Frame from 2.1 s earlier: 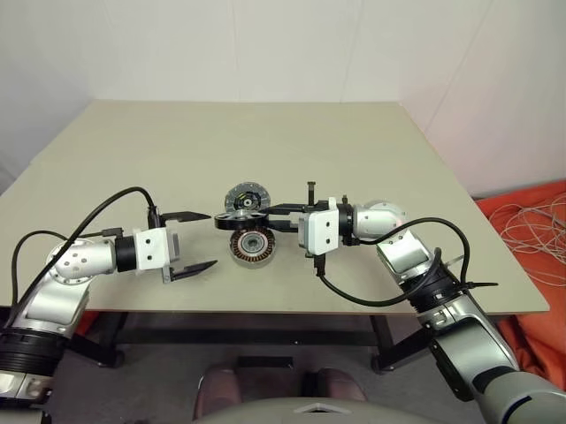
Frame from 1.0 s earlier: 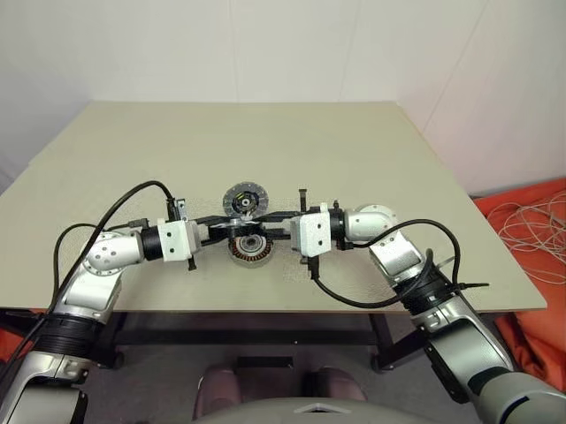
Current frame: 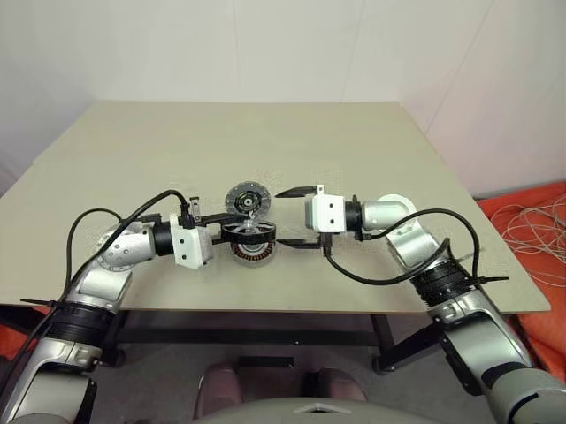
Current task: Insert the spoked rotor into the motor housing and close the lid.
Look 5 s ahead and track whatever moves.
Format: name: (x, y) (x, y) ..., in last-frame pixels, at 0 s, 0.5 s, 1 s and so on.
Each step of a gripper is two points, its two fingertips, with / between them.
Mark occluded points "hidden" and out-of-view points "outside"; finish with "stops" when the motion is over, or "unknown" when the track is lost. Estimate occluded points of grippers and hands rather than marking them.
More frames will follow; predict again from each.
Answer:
spoked rotor: (249, 231) (242, 226) (249, 233) (249, 231) (252, 235) (248, 237) (234, 240) (239, 241) (250, 234) (266, 217) (265, 225)
left gripper: (246, 216)/(246, 231) (244, 210)/(242, 222) (249, 218)/(246, 229) (249, 216)/(246, 228) (250, 212)/(248, 229) (246, 203)/(247, 238) (234, 201)/(237, 238) (239, 200)/(241, 238) (250, 197)/(249, 231) (268, 189)/(265, 218) (264, 200)/(263, 226)
right gripper: (274, 196)/(275, 240) (291, 200)/(291, 241) (287, 200)/(287, 241) (286, 202)/(287, 245) stops

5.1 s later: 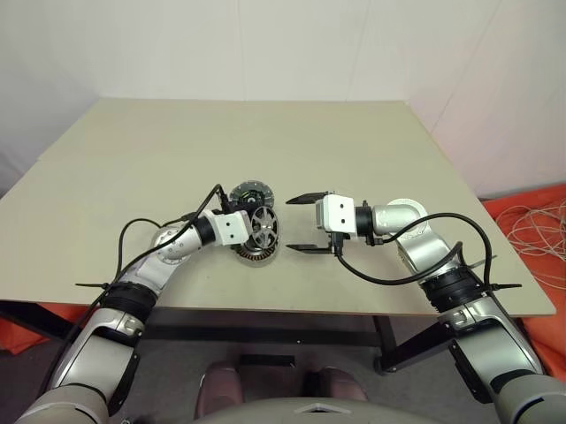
spoked rotor: (264, 228) (256, 232) (246, 243) (229, 249) (217, 254) (214, 260) (215, 259) (217, 259) (220, 258) (230, 255) (238, 252)
left gripper: (263, 203)/(262, 229) (251, 190)/(257, 231) (235, 206)/(241, 244) (224, 213)/(228, 253) (203, 228)/(211, 265) (176, 244)/(188, 267) (161, 246)/(179, 262) (156, 256)/(174, 268) (194, 258)/(195, 261) (213, 253)/(211, 259) (231, 249)/(228, 256)
right gripper: (285, 202)/(286, 246) (285, 202)/(285, 246) (285, 202)/(285, 246) (284, 205)/(285, 248) (286, 211)/(287, 253) (284, 211)/(281, 245) (269, 218)/(262, 237) (246, 246)/(244, 251) (259, 231)/(257, 241) (265, 214)/(262, 242) (268, 201)/(266, 243)

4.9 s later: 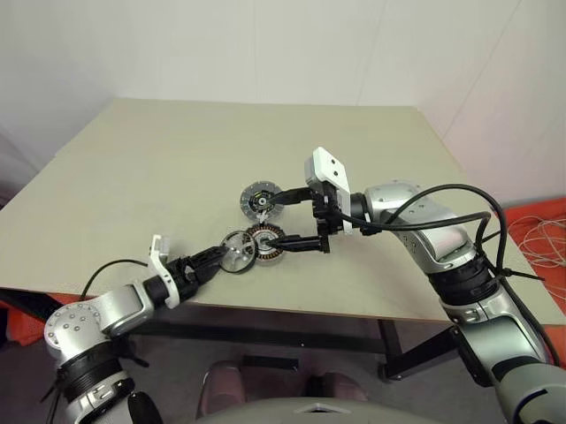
spoked rotor: (238, 252) (236, 251) (237, 246) (244, 238) (256, 230) (263, 233) (264, 236) (262, 239) stops
left gripper: (227, 249)/(225, 257) (246, 246)/(242, 252) (241, 247)/(239, 252) (248, 238)/(247, 243) (259, 230)/(258, 235) (266, 233)/(263, 238) (267, 228)/(264, 241) (268, 222)/(258, 248) (256, 229)/(250, 254) (253, 233)/(247, 258) (240, 231)/(237, 255)

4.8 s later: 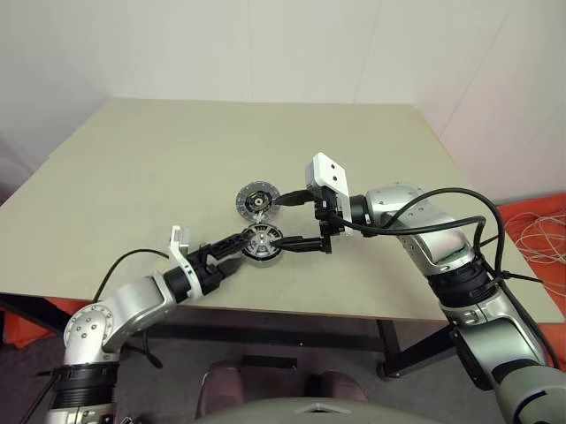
spoked rotor: (263, 242) (260, 242) (257, 242) (255, 242) (255, 242) (255, 243) (254, 243) (252, 243) (245, 244) stops
round grey motor lid: (258, 201) (256, 202) (253, 202) (251, 202) (251, 202) (251, 202) (250, 202) (247, 202) (240, 203) stops
motor housing with copper coils: (263, 246) (260, 246) (257, 246) (255, 246) (255, 246) (255, 246) (254, 246) (252, 246) (245, 247) stops
left gripper: (250, 236)/(243, 260) (224, 224)/(228, 247) (197, 211)/(214, 234) (178, 207)/(203, 231) (176, 209)/(201, 231) (175, 212)/(200, 232) (175, 224)/(197, 244) (177, 231)/(201, 251) (178, 230)/(203, 250) (180, 224)/(204, 245) (179, 223)/(204, 244)
right gripper: (272, 201)/(270, 244) (265, 211)/(263, 240) (258, 220)/(256, 236) (254, 231)/(253, 235) (262, 224)/(261, 228) (270, 218)/(269, 222) (274, 219)/(285, 252) (271, 228)/(290, 258) (265, 230)/(286, 259) (252, 224)/(276, 257) (249, 224)/(271, 257)

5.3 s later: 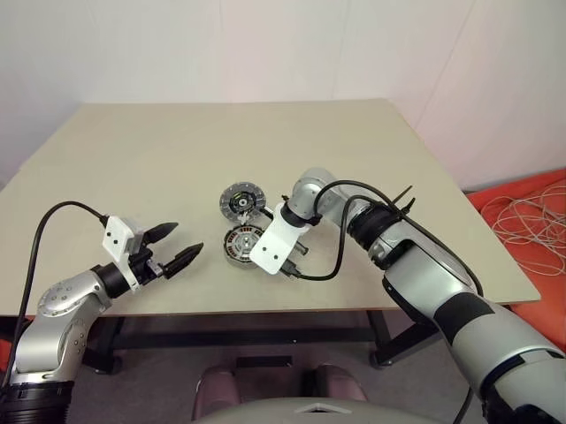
round grey motor lid: (242, 202) (250, 199) (269, 202) (263, 204) (260, 205) (260, 205) (260, 206) (267, 210) (283, 222) hidden (283, 223)
right gripper: (248, 223)/(268, 257) (245, 218)/(262, 252) (241, 224)/(252, 258) (236, 226)/(251, 266) (235, 227)/(255, 271) (242, 228)/(264, 269) (249, 228)/(273, 268) (245, 224)/(261, 256) (245, 222)/(256, 254) (226, 223)/(234, 262) (252, 180)/(246, 213)

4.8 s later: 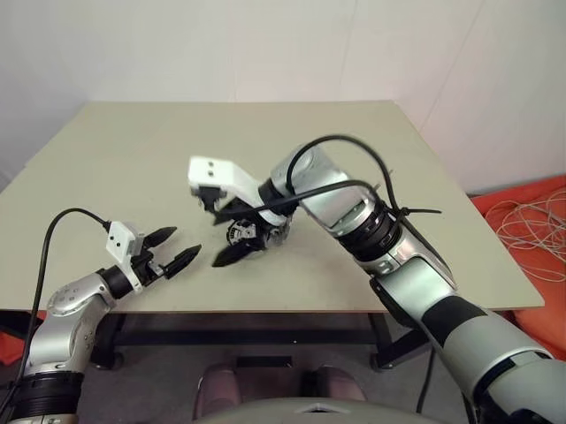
round grey motor lid: (281, 223) (287, 222) (283, 219) (264, 217) (257, 226) (250, 234) stops
right gripper: (212, 223)/(211, 266) (311, 116)/(297, 133) (295, 187)/(289, 195) (271, 210)/(268, 215) (262, 213)/(257, 222) (253, 216)/(246, 229) (255, 211)/(240, 237) stops

